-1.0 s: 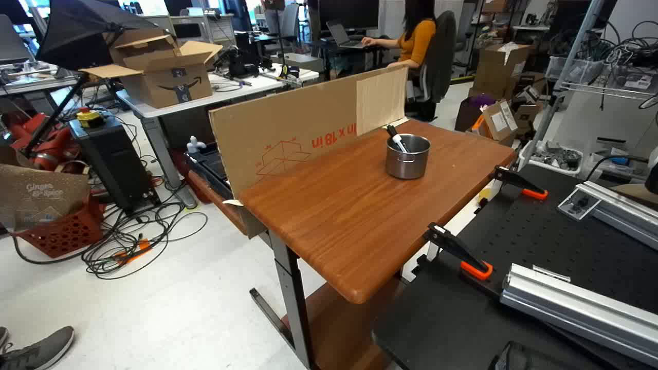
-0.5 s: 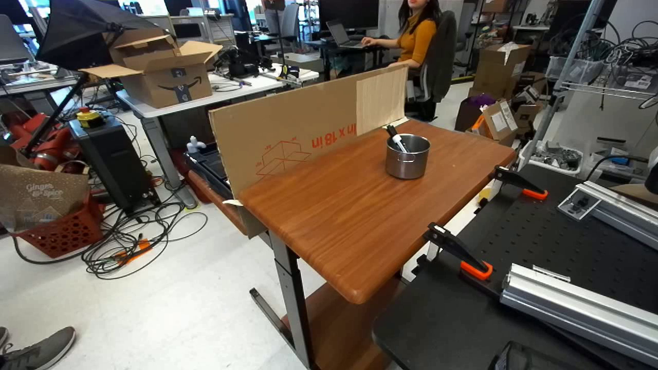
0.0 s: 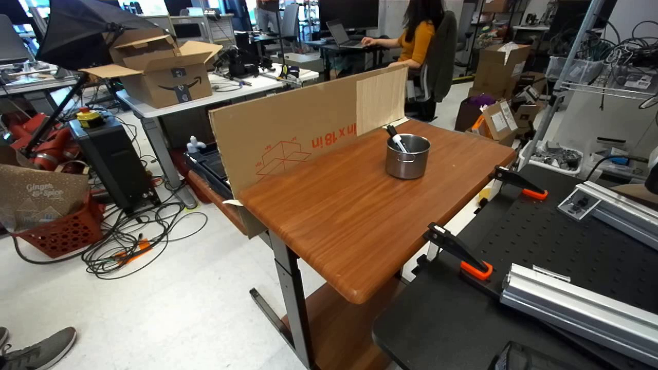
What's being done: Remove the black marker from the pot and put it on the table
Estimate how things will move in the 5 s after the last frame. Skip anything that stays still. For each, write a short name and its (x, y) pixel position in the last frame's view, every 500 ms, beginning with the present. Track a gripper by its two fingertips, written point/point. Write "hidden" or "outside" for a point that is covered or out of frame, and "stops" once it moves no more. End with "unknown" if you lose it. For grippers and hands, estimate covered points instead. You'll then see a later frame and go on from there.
gripper: outside outside outside (481, 15)/(459, 30) (432, 64)/(410, 75) (414, 93)/(392, 101) (412, 112)/(390, 121) (408, 124)/(387, 134) (397, 132)/(385, 138) (392, 135)/(387, 137) (392, 132)/(387, 134)

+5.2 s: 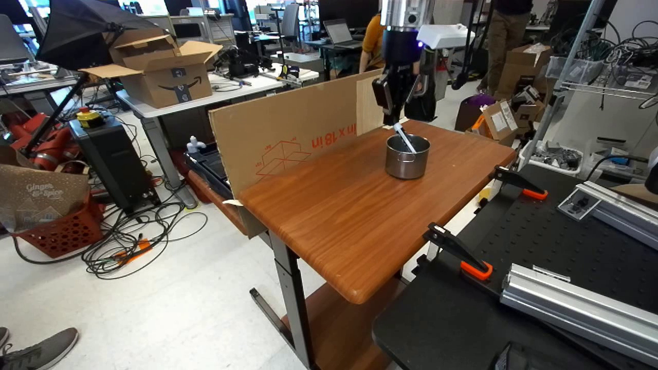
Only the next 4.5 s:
black and white marker: (405, 138) (426, 109) (443, 96) (440, 110) (424, 130) (418, 139) (416, 143) stops
gripper: (394, 123)/(389, 125) (417, 90)/(412, 91) (435, 75)/(430, 76) (431, 96)/(426, 98) (414, 119)/(410, 121) (404, 133)/(400, 135) (402, 138)/(397, 141) (407, 134)/(391, 142) (409, 130)/(389, 140) (409, 124)/(388, 135)

